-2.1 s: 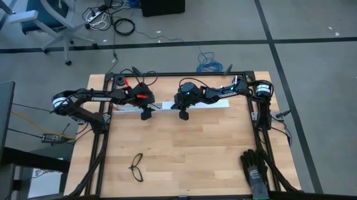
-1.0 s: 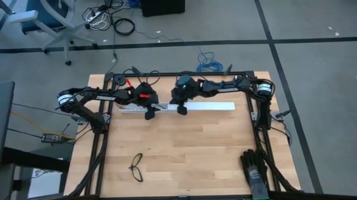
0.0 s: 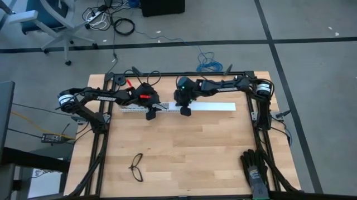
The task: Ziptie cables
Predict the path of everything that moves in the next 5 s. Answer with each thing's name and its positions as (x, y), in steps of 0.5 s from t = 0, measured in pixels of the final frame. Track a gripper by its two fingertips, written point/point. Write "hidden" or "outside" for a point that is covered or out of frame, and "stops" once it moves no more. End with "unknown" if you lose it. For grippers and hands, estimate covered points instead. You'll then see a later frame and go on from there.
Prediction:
white duct cover: (202, 107) (202, 106) (203, 103) (205, 101) (206, 100) (206, 100) (206, 100) (206, 100) (206, 101) (205, 99) (204, 98)
robot's left gripper: (161, 103)/(161, 110) (161, 103)/(162, 110) (163, 102)/(164, 108) (166, 101)/(167, 108) (168, 99)/(169, 106) (168, 99)/(170, 109) (169, 100)/(171, 110) stops
robot's right gripper: (175, 106)/(175, 106) (169, 107)/(169, 107) (169, 105)/(169, 105) (170, 106)/(170, 106) (174, 108)/(174, 108) (175, 107)/(175, 107) (184, 99)/(184, 99) (181, 100)/(181, 100) (182, 103)/(182, 103) (181, 103)/(181, 103) (172, 104)/(172, 104)

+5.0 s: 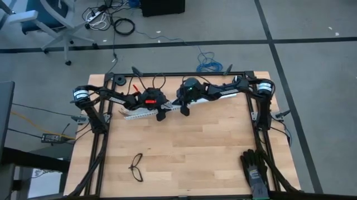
robot's left gripper: (170, 101)/(172, 109) (170, 101)/(172, 109) (170, 101)/(171, 108) (170, 102)/(171, 108) (170, 101)/(172, 109) (171, 102)/(173, 112) (166, 103)/(168, 113) (164, 104)/(166, 114) (162, 104)/(164, 114) stops
robot's right gripper: (172, 104)/(172, 104) (180, 105)/(180, 105) (178, 104)/(178, 104) (174, 106)/(174, 106) (174, 102)/(174, 102) (174, 102)/(174, 102) (174, 104)/(174, 104) (173, 105)/(173, 105) (175, 105)/(175, 105) (178, 106)/(178, 106) (169, 109)/(169, 109)

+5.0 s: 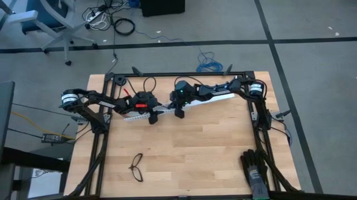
robot's left gripper: (163, 105)/(164, 112) (163, 103)/(164, 111) (164, 101)/(166, 110) (166, 102)/(168, 112) (168, 103)/(171, 112) (169, 104)/(170, 111) (168, 102)/(171, 112) (168, 105)/(170, 117) (161, 104)/(164, 115) stops
robot's right gripper: (169, 109)/(169, 109) (170, 106)/(170, 106) (172, 106)/(172, 106) (173, 104)/(173, 104) (178, 103)/(178, 103) (168, 107)/(168, 107) (167, 106)/(167, 106) (168, 106)/(168, 106) (168, 107)/(168, 107) (168, 107)/(168, 107) (171, 109)/(171, 109)

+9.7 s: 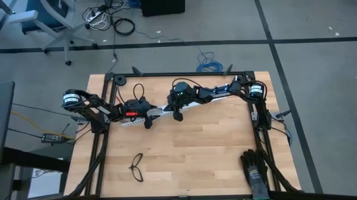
robot's left gripper: (158, 107)/(161, 116) (156, 106)/(158, 115) (153, 113)/(154, 121) (155, 109)/(156, 119) (151, 110)/(153, 119) (151, 111)/(153, 117) (152, 109)/(154, 117) (154, 106)/(156, 116) (158, 108)/(161, 117) (161, 108)/(163, 115) (161, 106)/(164, 116)

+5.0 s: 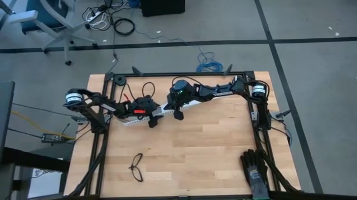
white duct cover: (192, 99) (192, 101) (192, 103) (192, 104) (188, 103) (187, 102) (187, 102) (185, 102) (183, 101) stops
robot's left gripper: (161, 106)/(164, 116) (155, 110)/(158, 119) (156, 111)/(158, 118) (156, 108)/(159, 118) (157, 109)/(159, 115) (156, 108)/(159, 117) (154, 110)/(156, 119) (149, 112)/(151, 120) (150, 110)/(152, 117) stops
robot's right gripper: (164, 109)/(164, 109) (169, 107)/(169, 107) (161, 111)/(161, 111) (165, 110)/(165, 110) (161, 113)/(161, 113) (159, 113)/(159, 113) (161, 112)/(161, 112) (162, 111)/(162, 111) (152, 116)/(152, 116) (157, 109)/(157, 109) (164, 109)/(164, 109)

